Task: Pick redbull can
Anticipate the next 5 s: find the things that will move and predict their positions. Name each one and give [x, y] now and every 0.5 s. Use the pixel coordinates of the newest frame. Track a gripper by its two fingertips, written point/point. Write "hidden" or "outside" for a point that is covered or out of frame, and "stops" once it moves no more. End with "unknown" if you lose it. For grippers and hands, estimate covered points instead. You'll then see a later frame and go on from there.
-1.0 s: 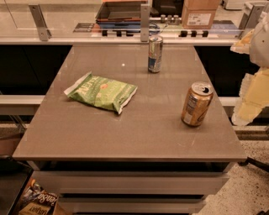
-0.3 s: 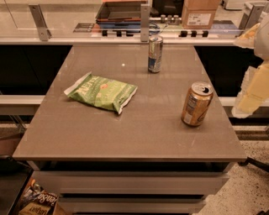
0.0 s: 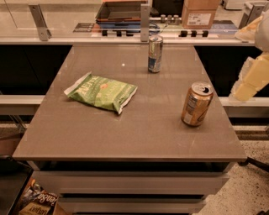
robot gripper: [233, 100]/[236, 35] [216, 86]/[231, 28] [199, 72]/[221, 23] [185, 63]/[211, 22] [175, 63]/[200, 27] [165, 63]/[189, 33] [158, 63]/[179, 37] [151, 64]/[169, 40] [145, 64]/[160, 43] [143, 61]/[153, 46] [145, 57]/[149, 49]

